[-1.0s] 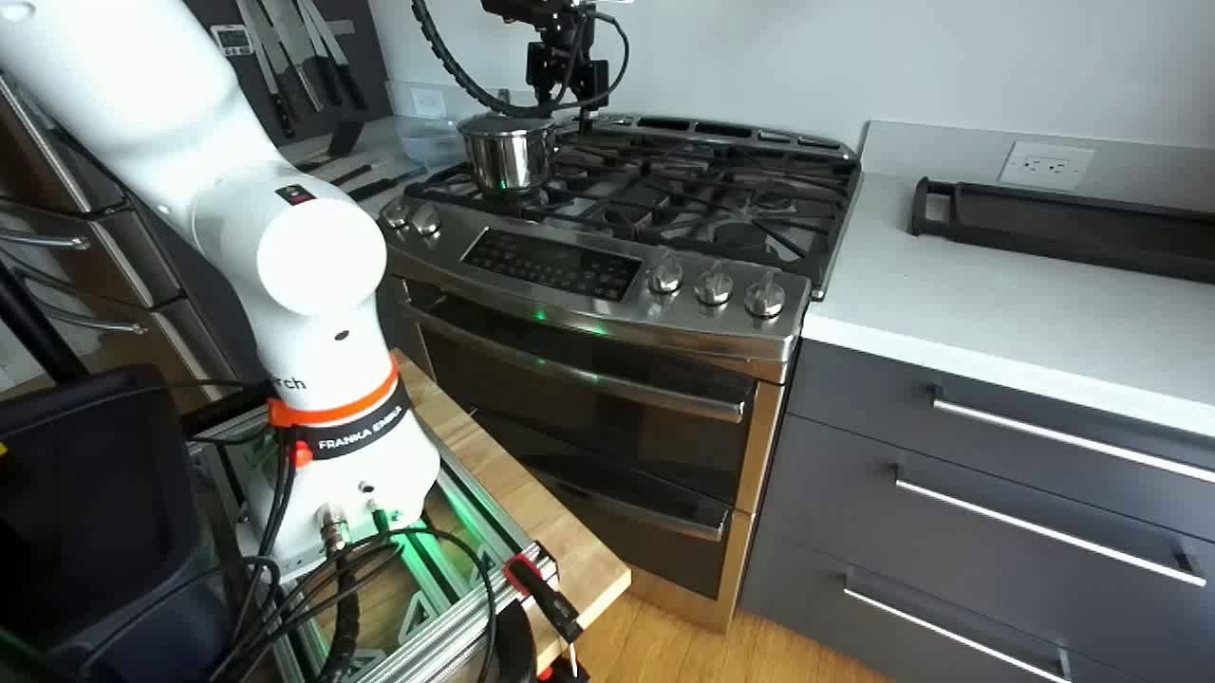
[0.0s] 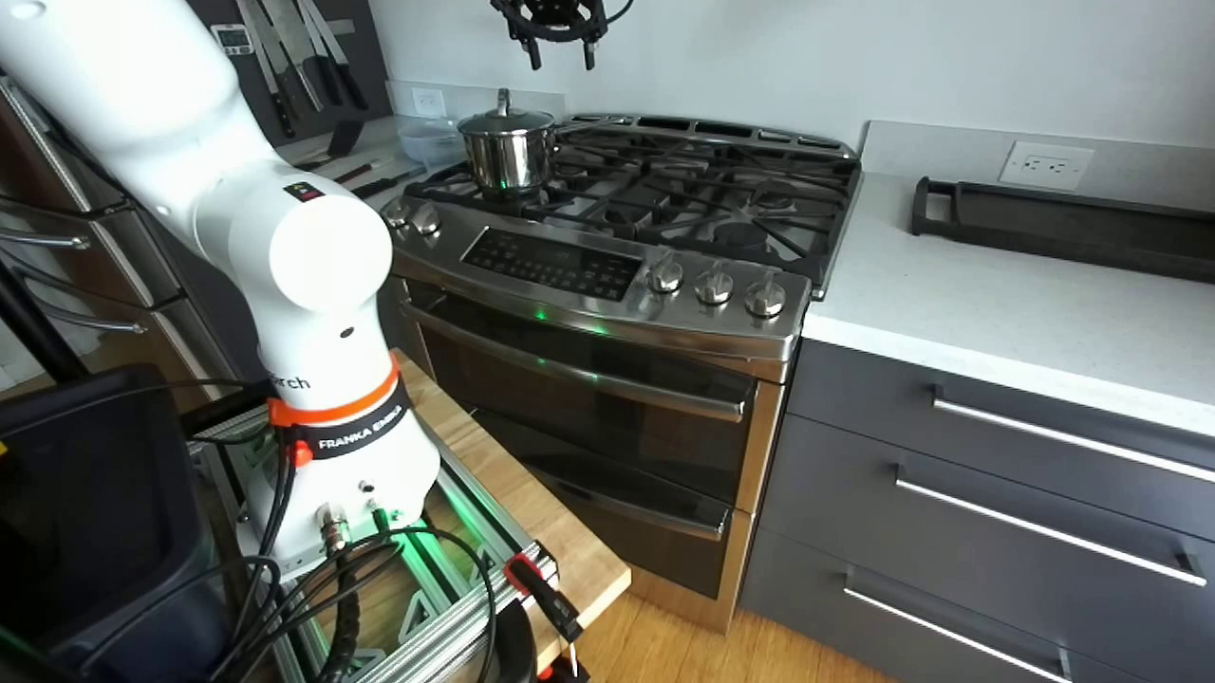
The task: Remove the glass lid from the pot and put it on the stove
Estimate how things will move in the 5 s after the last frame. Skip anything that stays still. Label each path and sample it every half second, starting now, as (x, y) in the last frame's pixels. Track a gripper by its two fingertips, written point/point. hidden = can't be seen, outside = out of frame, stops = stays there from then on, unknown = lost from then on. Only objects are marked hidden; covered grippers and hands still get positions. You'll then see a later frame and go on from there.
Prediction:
glass pot lid: (505, 120) (505, 120) (505, 120) (505, 120) (505, 120) (506, 119) (512, 118) (513, 116) (516, 99) (526, 86) (547, 75)
gripper: (590, 69)/(540, 70) (569, 74)/(518, 76) (567, 79)/(517, 80) (559, 76)/(510, 76) (538, 82)/(488, 79) (532, 104)/(497, 101) (517, 103)/(509, 103) (516, 102)/(509, 101) (520, 82)/(512, 81) (530, 68)/(522, 68) (548, 54)/(541, 54)

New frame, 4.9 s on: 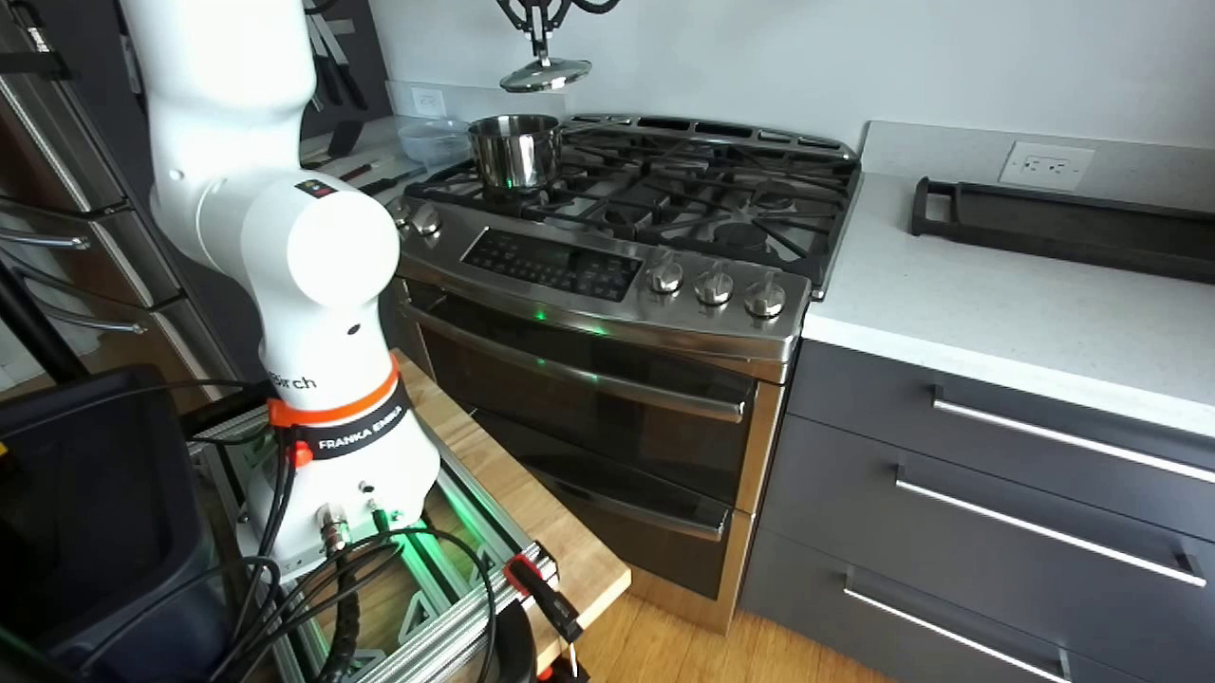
glass pot lid: (545, 74) (563, 81) (577, 97) (579, 101) (579, 112) (579, 126) (577, 133) stops
gripper: (546, 55)/(539, 55) (563, 62)/(556, 63) (578, 80)/(572, 81) (579, 85)/(573, 86) (579, 96)/(573, 97) (577, 111)/(572, 111) (576, 124)/(570, 124) (577, 125)/(571, 125) (579, 127)/(572, 128) (588, 110)/(565, 112) (587, 51)/(547, 57)

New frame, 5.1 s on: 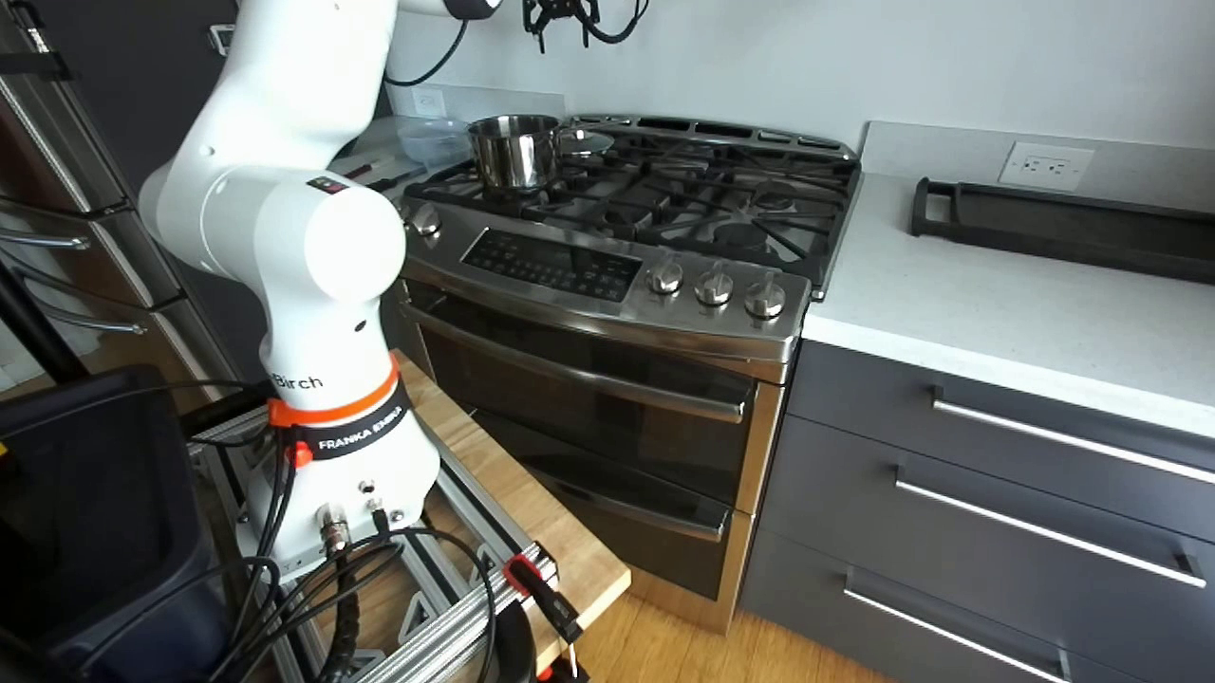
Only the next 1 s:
gripper: (586, 45)/(546, 51) (583, 18)/(540, 27) (575, 13)/(531, 21)

